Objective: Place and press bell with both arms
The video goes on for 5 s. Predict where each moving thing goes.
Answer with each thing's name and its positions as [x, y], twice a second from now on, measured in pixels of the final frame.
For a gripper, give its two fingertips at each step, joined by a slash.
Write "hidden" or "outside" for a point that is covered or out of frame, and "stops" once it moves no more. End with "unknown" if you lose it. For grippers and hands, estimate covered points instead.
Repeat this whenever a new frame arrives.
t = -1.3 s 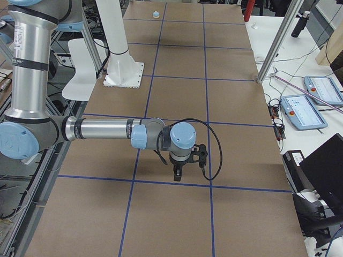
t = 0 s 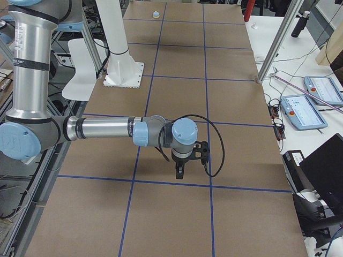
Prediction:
robot's left gripper: outside outside outside/[185, 2] [171, 3]/[179, 7] [165, 6]/[173, 8] [160, 10]/[168, 11] [157, 14]/[165, 13] [158, 17]/[165, 15] [157, 17]/[164, 15] [156, 16]/[163, 14] [155, 17]/[161, 14]
robot's right gripper: [180, 156]/[179, 174] [179, 153]/[178, 172] [172, 157]/[171, 176] [173, 159]/[172, 177] [185, 148]/[186, 166] [191, 144]/[193, 162] stops

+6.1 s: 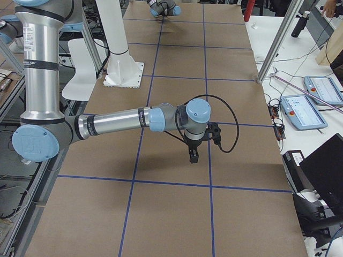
small blue bell: [156, 15] [155, 13] hidden hidden hidden [192, 7] [198, 17] [204, 28] [207, 39] [205, 49] [204, 59]
robot's left gripper: [152, 16]/[157, 14] [150, 13]/[155, 11] [152, 8]/[156, 8] [162, 5]/[167, 6] [175, 7]/[181, 8] [191, 9]/[196, 11] [204, 13]/[208, 15] [210, 23]/[213, 25] [206, 38]/[207, 42] [206, 49]/[204, 52] [205, 57]/[202, 59]
robot's right gripper: [189, 143]/[192, 160] [187, 142]/[189, 160] [183, 138]/[185, 155] [180, 135]/[181, 152] [181, 133]/[182, 150] [185, 129]/[185, 146] [187, 127]/[186, 144] [186, 127]/[186, 144] stops

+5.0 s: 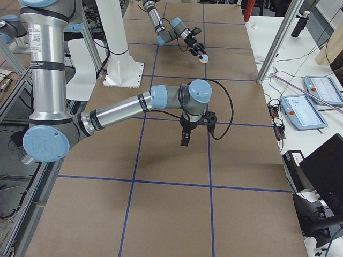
small blue bell: [204, 59] [204, 68] [202, 71] [200, 74] [198, 76] [197, 76] [197, 76] [197, 76] [197, 77] hidden hidden
robot's left gripper: [205, 56]/[201, 59] [206, 65]/[202, 68] [204, 70]/[200, 73] [201, 72]/[197, 76] [200, 73]/[196, 77] [199, 74]/[195, 77] [199, 74]/[195, 77] [200, 73]/[195, 77] [200, 72]/[195, 76] [201, 67]/[195, 71] [210, 59]/[204, 64]
robot's right gripper: [185, 128]/[183, 144] [187, 129]/[185, 145] [187, 131]/[185, 147] [186, 132]/[184, 148] [186, 133]/[184, 149] [186, 134]/[184, 150] [186, 134]/[184, 150] [186, 134]/[184, 150] [186, 134]/[184, 150] [190, 129]/[189, 145] [198, 117]/[199, 133]

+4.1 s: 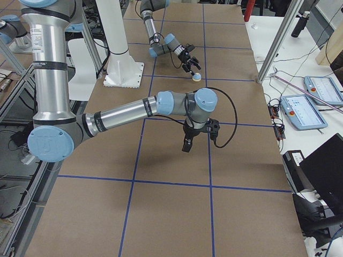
robot's left gripper: [200, 71]/[194, 76] [203, 65]/[197, 70] [212, 58]/[207, 62] [222, 50]/[218, 55] [221, 40]/[219, 43] [216, 25]/[215, 27] [210, 19]/[209, 21] stops
robot's right gripper: [187, 134]/[184, 150] [193, 125]/[192, 141] [199, 114]/[201, 129] [202, 91]/[204, 104] [202, 78]/[203, 90] [201, 77]/[202, 87] [199, 71]/[200, 80] [199, 67]/[199, 75] [198, 72]/[198, 73] stops

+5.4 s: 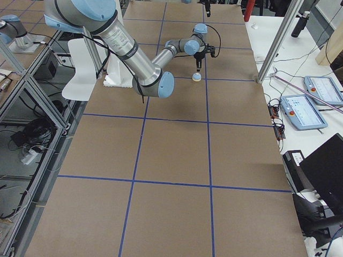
robot's left gripper: [208, 17]/[208, 19] [208, 17]/[208, 19] [209, 17]/[208, 19] [209, 17]/[208, 18] [209, 16]/[208, 18] [208, 8]/[208, 9] outside/[204, 1] outside outside outside outside
robot's right gripper: [198, 72]/[198, 72] [198, 73]/[198, 73] [197, 75]/[197, 75] [199, 71]/[199, 71] [203, 62]/[203, 62] [201, 62]/[202, 69] [199, 75]/[202, 85] [196, 88]/[199, 99] [204, 106]/[205, 118] [203, 135]/[206, 151] [189, 154]/[192, 173]

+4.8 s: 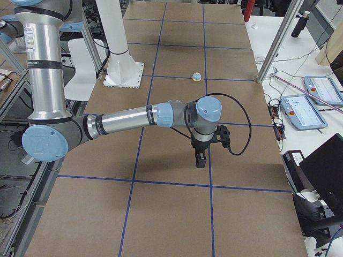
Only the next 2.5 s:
robot's right gripper: [193, 150]/[196, 168] [186, 158]/[187, 177] stops

